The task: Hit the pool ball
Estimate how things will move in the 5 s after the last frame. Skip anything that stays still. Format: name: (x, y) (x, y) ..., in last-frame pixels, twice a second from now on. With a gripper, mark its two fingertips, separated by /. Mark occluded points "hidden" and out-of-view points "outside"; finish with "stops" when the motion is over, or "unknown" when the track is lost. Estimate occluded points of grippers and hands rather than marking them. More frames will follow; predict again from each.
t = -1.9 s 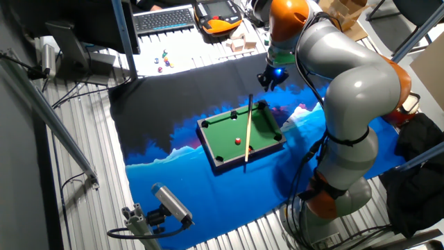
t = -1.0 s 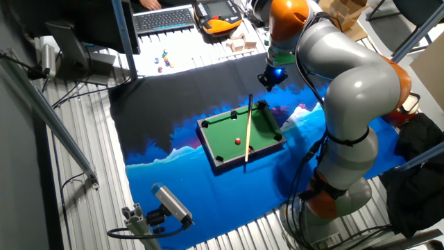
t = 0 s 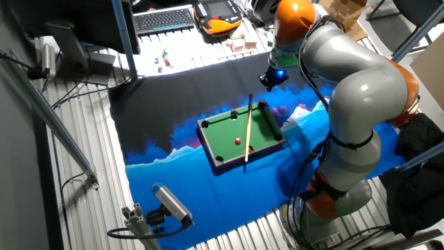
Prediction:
gripper: (268, 89)/(268, 89) (268, 89)/(268, 89) (268, 89)/(268, 89) (265, 89)/(265, 89) (255, 90)/(262, 91) (249, 97)/(259, 99) (244, 104)/(254, 106) (244, 107)/(254, 109) stops

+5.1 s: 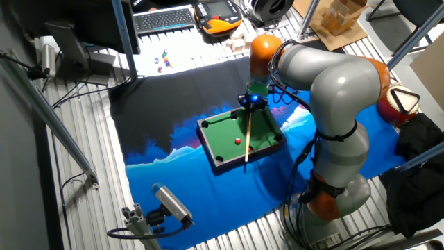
wooden pool cue: (248, 128) (248, 128) (248, 128) (251, 125) (253, 122) (256, 119) (258, 115) (258, 112) (260, 108) stops
gripper: (246, 109)/(251, 110) (246, 109)/(251, 110) (246, 109)/(251, 110) (247, 109)/(251, 110) (249, 106)/(253, 107) (255, 99)/(259, 99) (261, 93)/(264, 94) (264, 91)/(268, 93) (270, 89)/(274, 91) (275, 88)/(278, 90) (276, 88)/(279, 90)

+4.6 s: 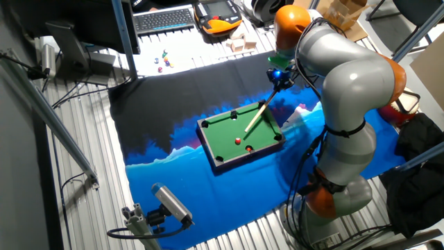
wooden pool cue: (264, 107) (263, 108) (263, 109) (258, 114) (252, 120) (249, 120) (251, 121) (251, 122) (247, 124) (243, 126) (242, 125)
red pool ball: (238, 141) (238, 141) (238, 141) (236, 144) (233, 147) (232, 149) (232, 149) (230, 149) (226, 152) (222, 154) hidden
gripper: (275, 88)/(278, 90) (276, 88)/(279, 90) (275, 90)/(278, 92) (273, 92)/(276, 94) (267, 102)/(269, 104) (263, 99)/(266, 101) (264, 100)/(267, 101) (262, 101)/(266, 102) (259, 104)/(262, 106) (256, 106)/(259, 107) (255, 105)/(258, 107)

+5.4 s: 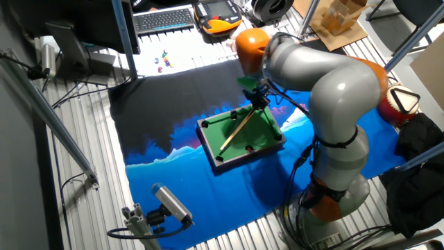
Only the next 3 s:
gripper: (254, 106)/(257, 107) (255, 105)/(259, 107) (256, 105)/(259, 107) (258, 105)/(261, 107) (255, 104)/(262, 108) (258, 100)/(262, 103) (268, 93)/(268, 93)

